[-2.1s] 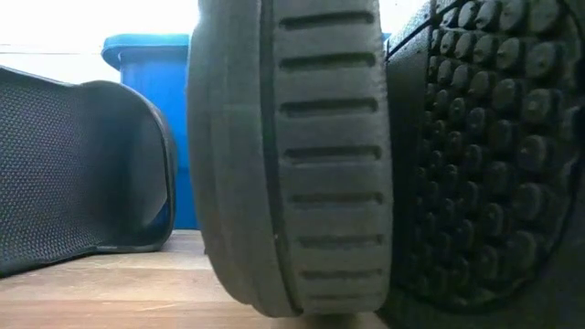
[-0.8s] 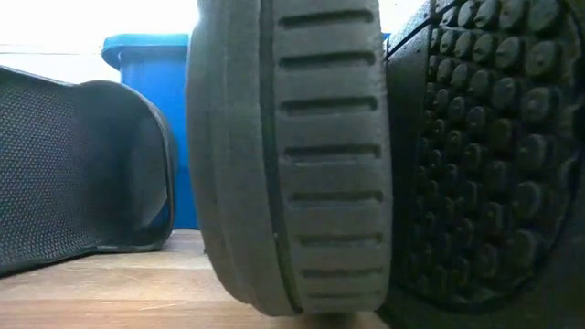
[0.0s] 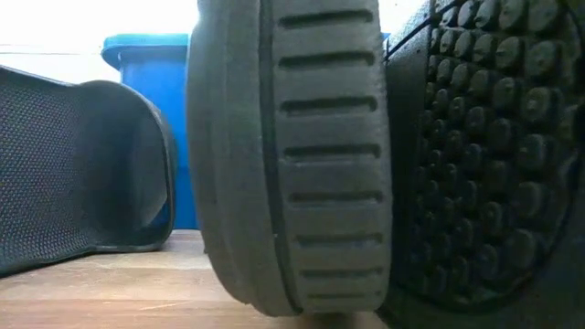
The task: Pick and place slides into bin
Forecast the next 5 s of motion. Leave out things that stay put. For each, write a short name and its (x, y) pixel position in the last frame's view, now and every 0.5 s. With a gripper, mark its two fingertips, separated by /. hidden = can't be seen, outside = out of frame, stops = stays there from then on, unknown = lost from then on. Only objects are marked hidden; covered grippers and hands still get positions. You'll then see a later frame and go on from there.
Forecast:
black slide sandal: (484, 164) (503, 168) (534, 167) (546, 163) (554, 62) hidden hidden hidden hidden hidden hidden
black slide sandal: (291, 155) (317, 161) (372, 164) (388, 164) (389, 164) (395, 164) stops

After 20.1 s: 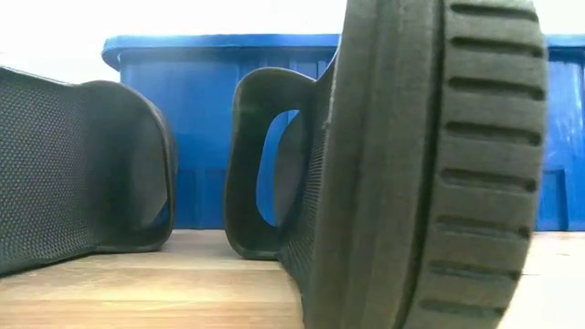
black slide sandal: (397, 164) (397, 164) (397, 164) (215, 146) (242, 102) (334, 53) (388, 24) hidden hidden hidden hidden
left gripper: outside (229, 94)/(257, 38) (246, 150)/(277, 133) (266, 117)/(284, 110) outside outside outside outside outside outside outside

